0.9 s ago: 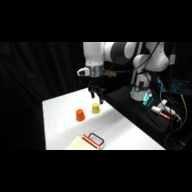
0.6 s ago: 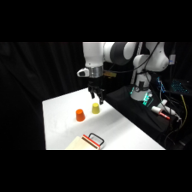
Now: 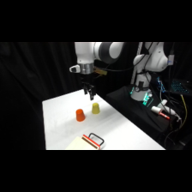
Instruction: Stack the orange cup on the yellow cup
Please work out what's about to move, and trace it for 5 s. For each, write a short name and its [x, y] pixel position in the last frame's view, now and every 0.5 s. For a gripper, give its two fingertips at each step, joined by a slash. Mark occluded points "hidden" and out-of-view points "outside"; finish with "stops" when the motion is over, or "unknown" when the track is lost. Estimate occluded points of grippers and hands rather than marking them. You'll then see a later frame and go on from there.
orange cup: [80, 116] [80, 116] [80, 116] [80, 116] [81, 116] [81, 116] [85, 114] [91, 106] [96, 101] stops
gripper: [86, 94]/[92, 100] [79, 92]/[82, 98] [75, 97]/[78, 103] [76, 104]/[78, 111] [79, 110]/[81, 117] [80, 113]/[82, 118] [83, 111]/[86, 117] [90, 102]/[94, 108] [94, 98]/[98, 103] [96, 97]/[99, 102] [96, 97]/[99, 101]

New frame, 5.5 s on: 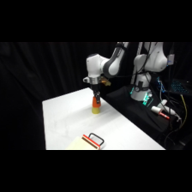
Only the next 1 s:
orange cup: [97, 102] [96, 106] [96, 107]

